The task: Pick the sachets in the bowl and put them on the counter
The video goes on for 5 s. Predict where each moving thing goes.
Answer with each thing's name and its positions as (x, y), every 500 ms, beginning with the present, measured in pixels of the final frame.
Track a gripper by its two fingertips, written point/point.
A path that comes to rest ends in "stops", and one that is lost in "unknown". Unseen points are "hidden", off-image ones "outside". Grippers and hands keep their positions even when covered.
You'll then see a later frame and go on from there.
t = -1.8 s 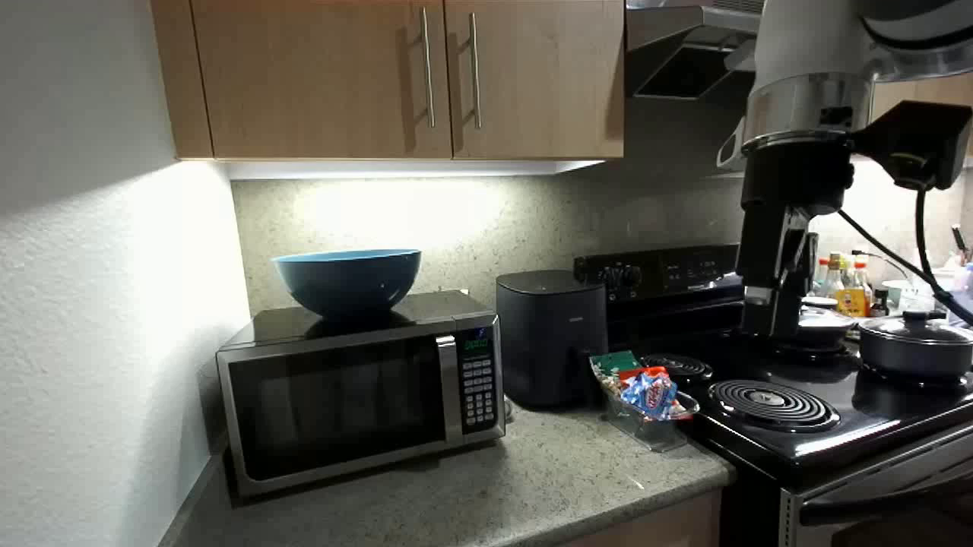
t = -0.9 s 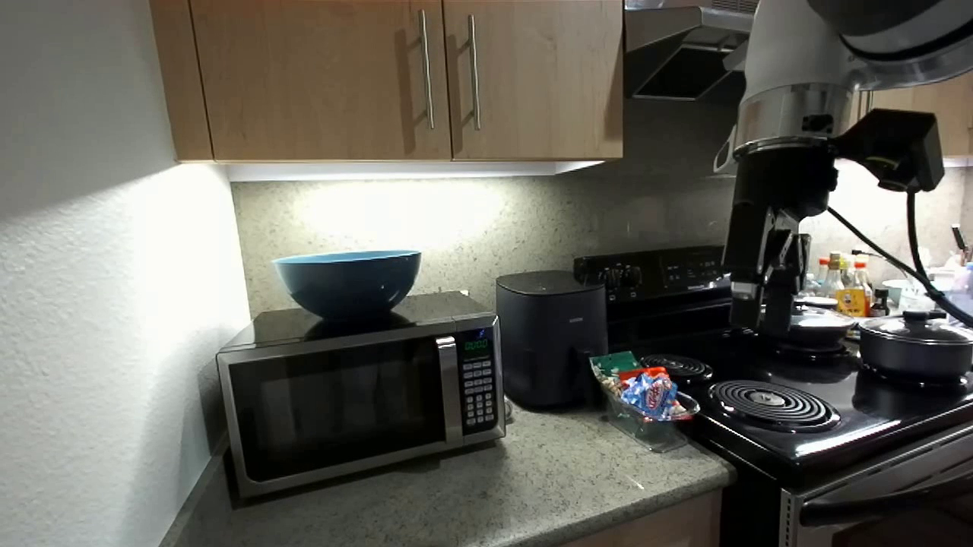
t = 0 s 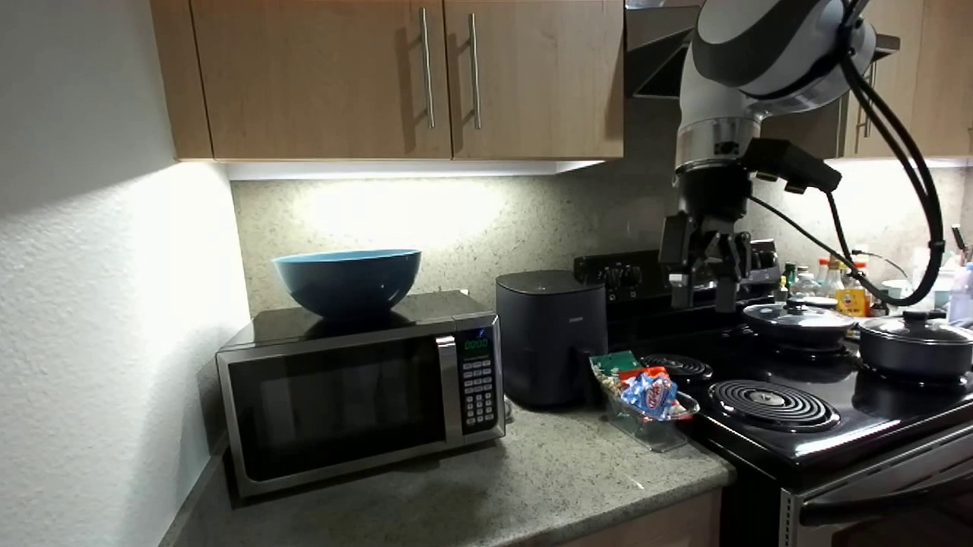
blue snack sachet: (649, 397) (649, 397) (649, 397) (649, 397) (649, 397) (649, 397) (643, 398) (639, 394) (632, 376) (613, 360) (592, 376)
gripper: (724, 313)/(683, 309) (698, 327)/(656, 326) (682, 348)/(641, 350) (682, 349)/(640, 351) (681, 364)/(641, 368) (674, 377)/(636, 383) (665, 387)/(635, 393) (659, 390)/(647, 392) (649, 374)/(648, 374) (637, 350)/(636, 350) (604, 377)/(604, 377)

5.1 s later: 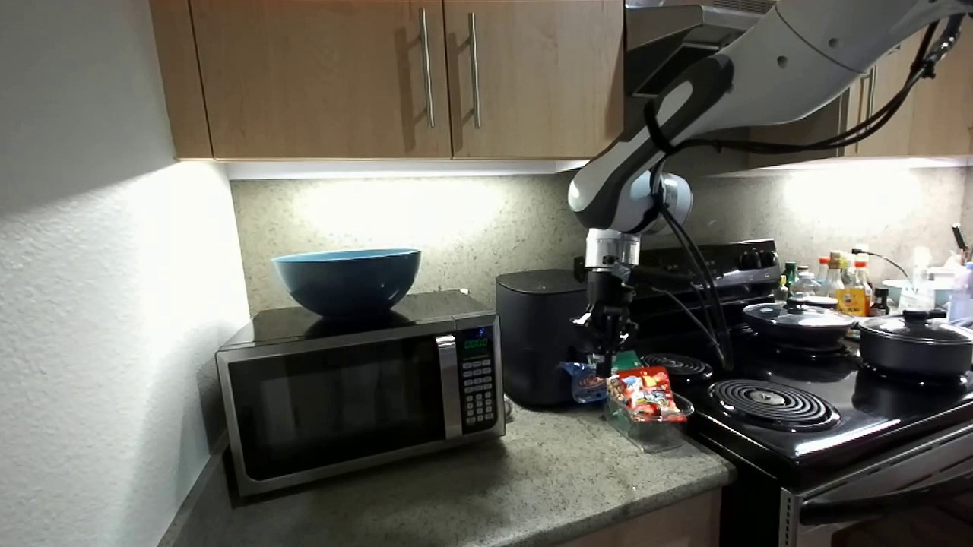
blue snack sachet: (587, 383) (577, 393) (558, 416) (575, 462) stops
red snack sachet: (646, 395) (646, 395) (646, 395) (646, 395) (646, 395) (646, 395) (646, 395) (646, 395) (644, 395) (638, 390) (613, 370)
gripper: (604, 377)/(603, 377) (595, 385)/(595, 385) (575, 408)/(574, 408) (580, 426)/(569, 430) (601, 396)/(571, 404) (647, 377)/(605, 382) (650, 380)/(608, 385) (661, 389)/(619, 394) (664, 402)/(630, 406) (647, 396)/(632, 398) (613, 366)/(604, 367)

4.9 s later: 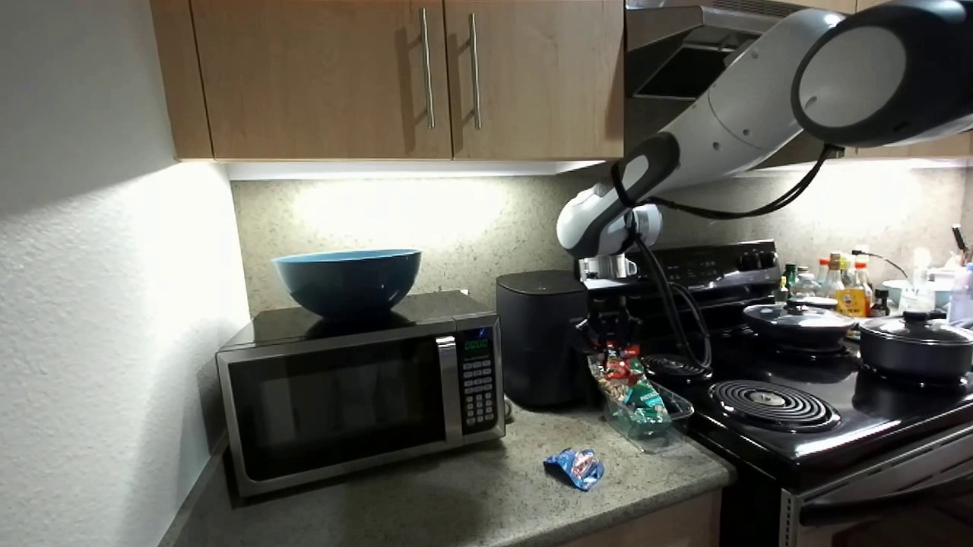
red snack sachet: (617, 369) (584, 378) (570, 402) (560, 429) stops
green snack sachet: (629, 391) (629, 389) (629, 389) (629, 389) (629, 389) (630, 389) (631, 391) (630, 392) (630, 393) (624, 384) (615, 363)
gripper: (618, 369)/(608, 370) (586, 377)/(577, 379) (574, 407)/(566, 411) (584, 409)/(563, 419) (622, 358)/(583, 372) (650, 361)/(608, 371) (661, 382)/(621, 391) (647, 396)/(624, 401) (638, 397)/(632, 399) (632, 388)/(626, 390) (625, 356)/(619, 358)

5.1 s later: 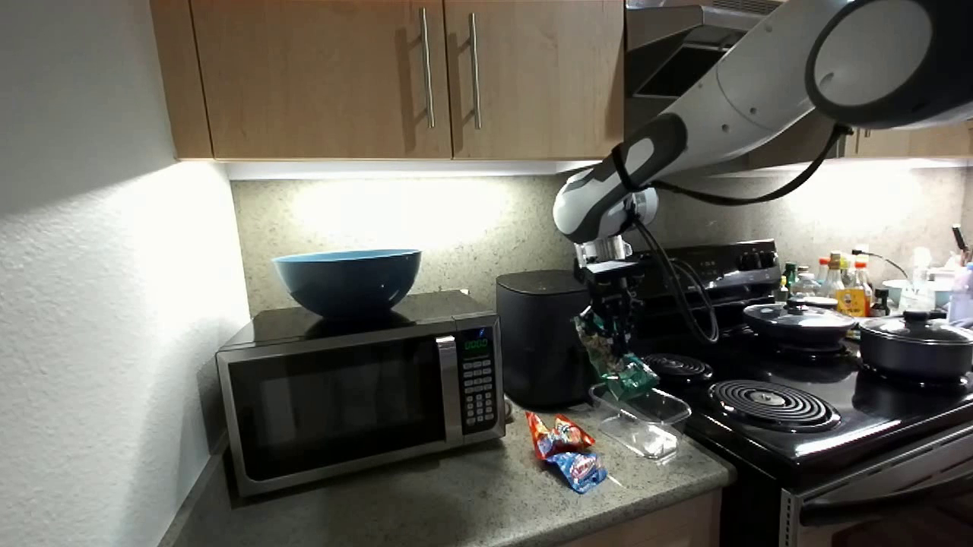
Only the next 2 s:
green snack sachet: (614, 360) (604, 382) (594, 404) (585, 421) (585, 421)
gripper: (624, 353)/(618, 354) (587, 346)/(581, 348) (575, 382)/(570, 384) (593, 382)/(573, 391) (618, 346)/(582, 361)

